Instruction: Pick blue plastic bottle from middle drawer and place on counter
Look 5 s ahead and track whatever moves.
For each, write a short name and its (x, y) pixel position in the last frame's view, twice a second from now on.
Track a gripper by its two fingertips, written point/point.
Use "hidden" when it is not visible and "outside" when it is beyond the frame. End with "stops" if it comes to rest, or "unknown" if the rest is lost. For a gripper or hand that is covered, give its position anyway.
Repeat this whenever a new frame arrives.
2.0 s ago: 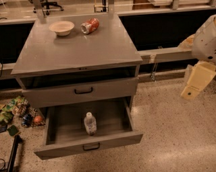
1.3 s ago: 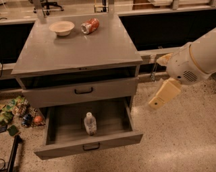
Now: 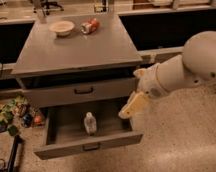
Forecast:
robot gripper: (120, 116)/(134, 73) (111, 121)/(127, 82) (101, 126)/(120, 91) (97, 129)/(116, 96) (93, 132)/(111, 101) (90, 134)/(109, 105) (88, 134)/(106, 107) (87, 135)/(105, 109) (86, 134)/(104, 109) (84, 131)/(103, 107) (82, 131)/(101, 108)

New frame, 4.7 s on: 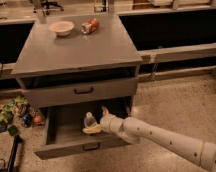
clear plastic water bottle: (90, 124) (90, 124) (90, 124) (89, 125) (90, 124) (88, 115) (88, 105) (91, 98) (93, 95) (88, 82) (84, 69)
robot gripper: (83, 130)/(103, 107) (82, 131)/(100, 109) (81, 131)/(97, 113) (83, 129)/(94, 117) (85, 127)/(94, 117) (83, 118)/(93, 106) (83, 107)/(94, 97) (87, 100)/(98, 90) (89, 96)/(101, 87) (83, 85)/(94, 73) (78, 72)/(90, 57)

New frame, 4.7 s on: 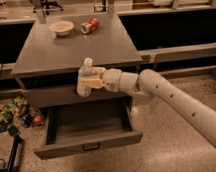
clear plastic water bottle: (86, 78) (83, 68) (82, 62) (81, 47) (80, 35) (83, 23) (86, 12) (85, 15) (84, 16) (83, 18) (82, 21)
robot gripper: (81, 81)/(91, 69) (78, 71)/(89, 56) (77, 66)/(88, 50) (75, 51)/(87, 34) (75, 38)/(86, 22) (76, 24)/(88, 12) (78, 10)/(89, 3) (77, 13)/(88, 6) (77, 14)/(87, 8) (76, 17)/(87, 10) (74, 20)/(86, 12)

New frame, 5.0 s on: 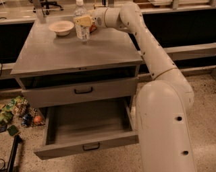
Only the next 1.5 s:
clear plastic water bottle: (82, 21) (86, 21) (86, 28) (92, 31)
red soda can: (90, 26) (90, 26) hidden (87, 22)
robot gripper: (74, 20)/(86, 12) (73, 25)/(90, 8) (76, 27)/(95, 6) (81, 23)/(96, 6)

